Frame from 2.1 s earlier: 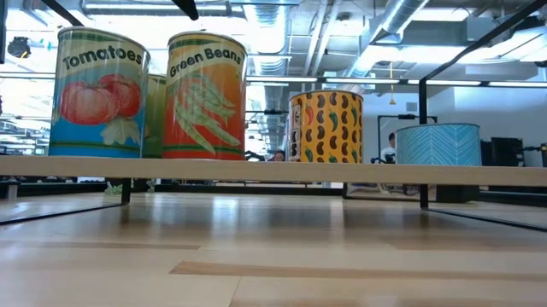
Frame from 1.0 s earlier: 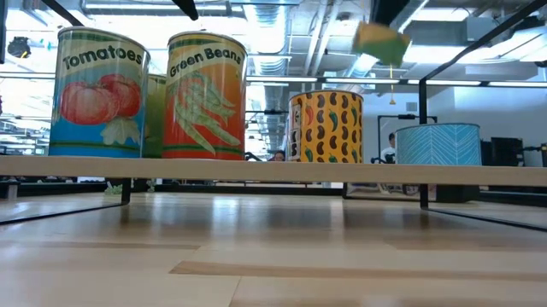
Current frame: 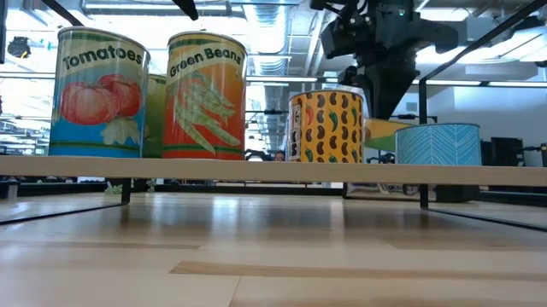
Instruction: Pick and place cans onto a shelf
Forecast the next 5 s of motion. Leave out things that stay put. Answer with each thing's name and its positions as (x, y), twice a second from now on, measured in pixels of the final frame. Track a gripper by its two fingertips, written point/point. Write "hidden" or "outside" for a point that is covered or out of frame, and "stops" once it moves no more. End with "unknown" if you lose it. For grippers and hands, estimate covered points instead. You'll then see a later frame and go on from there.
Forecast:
short yellow and green can: (390, 136) (392, 147) (392, 153) stops
robot's left gripper: (195, 19)/(195, 19) (195, 19)/(195, 19) (196, 20)/(196, 21) (196, 21)/(196, 22) (211, 12)/(212, 14) outside/(230, 1) outside/(230, 1) (230, 0)/(231, 2) (230, 0)/(231, 2) (227, 3)/(228, 4) (223, 6)/(224, 7)
robot's right gripper: (381, 127)/(379, 128) (381, 135)/(378, 136) (381, 138)/(376, 139) (380, 134)/(374, 135) (370, 73)/(366, 76) (379, 51)/(376, 55) (362, 53)/(361, 54) (356, 55)/(355, 55) (360, 67)/(361, 69) (369, 101)/(366, 102) (379, 132)/(375, 131)

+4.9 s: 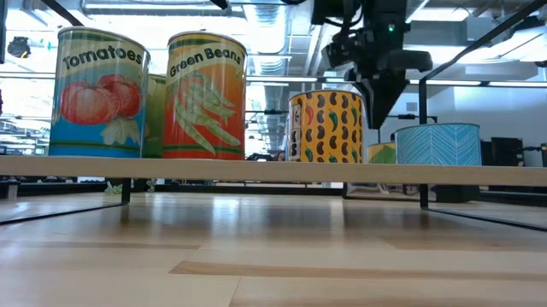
robot's left gripper: (223, 6)/(224, 7) (223, 6)/(224, 7) (223, 6)/(224, 7) (224, 6)/(225, 8) (224, 6)/(225, 8) (224, 6)/(225, 8) (224, 6)/(225, 8) (224, 6)/(225, 8) (224, 6)/(225, 8) (196, 19)/(195, 20) outside
robot's right gripper: (377, 128)/(373, 127) (389, 144)/(384, 142) (388, 144)/(383, 143) (383, 148)/(379, 147) (386, 149)/(382, 148) (387, 149)/(383, 148) (386, 148)/(382, 148) (388, 147)/(383, 147) (367, 103)/(363, 104) (374, 19)/(371, 24) outside

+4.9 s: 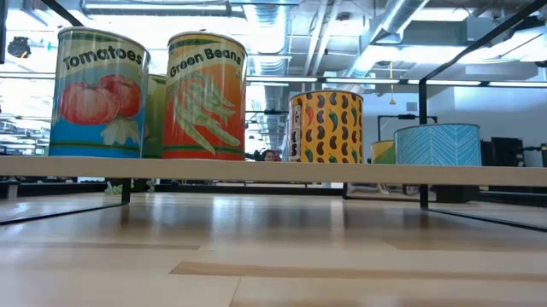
robot's left gripper: outside outside outside (138, 31)/(132, 25) (137, 33)/(131, 26) (138, 60)/(133, 55) stops
robot's right gripper: outside outside outside outside (498, 37)/(482, 44) (478, 55)/(465, 61) stops

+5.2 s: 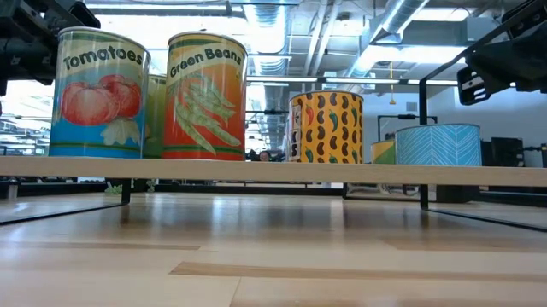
robot's left gripper: (138, 60)/(133, 54) (138, 60)/(133, 55) (138, 60)/(133, 55) (138, 60)/(133, 55) (143, 61)/(139, 56) (118, 55)/(112, 50) (119, 86)/(116, 80) (120, 100)/(117, 95) (134, 93)/(131, 88) (136, 94)/(134, 90) (117, 103)/(116, 97)
robot's right gripper: (477, 54)/(465, 61) (477, 54)/(465, 61) (478, 54)/(465, 61) (477, 54)/(465, 61) (477, 53)/(465, 61) (493, 47)/(479, 55) (493, 58)/(481, 66) stops

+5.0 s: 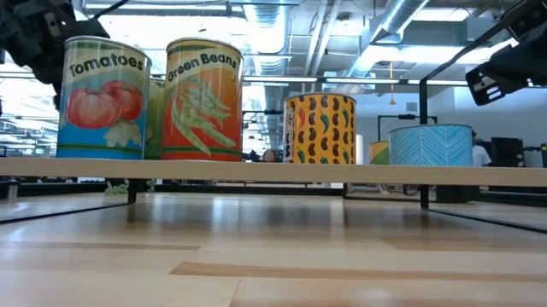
robot's left gripper: (117, 103)/(116, 97) (119, 111)/(119, 107) (114, 47)/(110, 41) (122, 42)/(116, 36) (128, 47)/(123, 41) (115, 28)/(107, 22) outside (100, 2)/outside (102, 11)/(93, 3) (103, 43)/(94, 37) (104, 44)/(95, 38)
robot's right gripper: (494, 61)/(481, 68) (494, 61)/(481, 68) (493, 61)/(481, 68) (464, 74)/(457, 79) (472, 27)/(462, 35) (492, 24)/(477, 33) outside outside stops

